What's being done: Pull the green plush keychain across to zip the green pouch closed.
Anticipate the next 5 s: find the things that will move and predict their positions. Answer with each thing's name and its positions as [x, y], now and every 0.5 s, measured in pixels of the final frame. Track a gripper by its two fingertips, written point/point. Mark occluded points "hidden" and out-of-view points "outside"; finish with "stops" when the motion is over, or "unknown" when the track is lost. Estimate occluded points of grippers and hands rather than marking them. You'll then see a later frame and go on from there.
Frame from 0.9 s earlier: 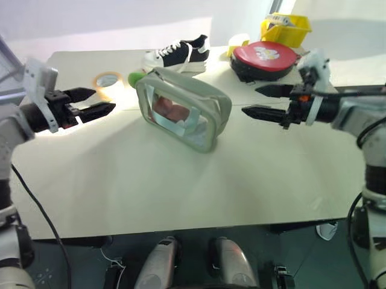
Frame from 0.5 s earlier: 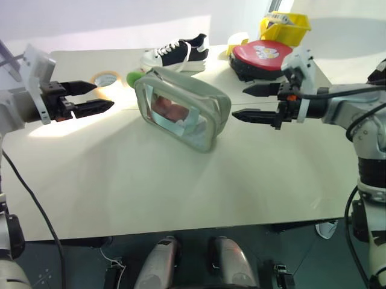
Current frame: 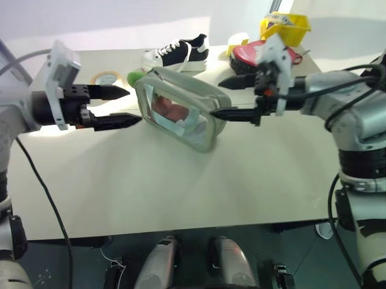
green zippered pouch: [183, 108] [183, 109] [194, 106] [190, 106] [185, 105] [171, 110] [171, 125] stops
green plush keychain: [137, 79] [137, 81] [147, 91] [141, 91] [135, 91] [118, 98] [115, 119] [119, 121] [117, 124] [115, 124] [113, 123]
left gripper: [130, 93]/[143, 118] [142, 104]/[153, 129] [142, 102]/[154, 127] [138, 103]/[151, 128] [134, 103]/[148, 128] [121, 97]/[137, 123] [122, 98]/[139, 123] [123, 95]/[140, 120] [114, 94]/[131, 118] [98, 105]/[116, 126] [104, 115]/[120, 132]
right gripper: [217, 84]/[209, 113] [206, 110]/[200, 122] [233, 95]/[228, 104] [216, 94]/[212, 102] [199, 92]/[196, 100] [180, 92]/[176, 99] [179, 107]/[176, 115] [184, 108]/[181, 119] [192, 99]/[187, 125] [208, 111]/[205, 121] [210, 113]/[207, 120]

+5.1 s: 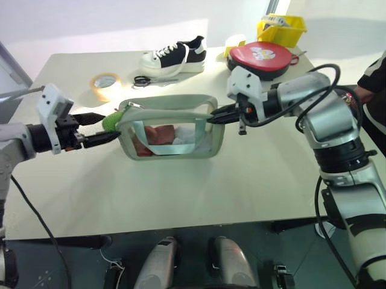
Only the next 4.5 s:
green plush keychain: [113, 122] [124, 94] [132, 96] [140, 98] [142, 98] [141, 98] [144, 97] [146, 95] [205, 78] [227, 124]
left gripper: [106, 117]/[122, 133] [125, 92]/[127, 95] [122, 101]/[129, 112] [119, 110]/[132, 129] [125, 122]/[127, 124] [125, 121]/[127, 124] [127, 121]/[129, 123] stops
right gripper: [210, 113]/[206, 120] [208, 113]/[204, 120] [208, 113]/[204, 120] [208, 113]/[204, 120] [205, 105]/[201, 116] [191, 67]/[188, 100] [151, 81]/[147, 107] [148, 91]/[145, 101] [207, 71]/[204, 76] [226, 119]/[224, 125]

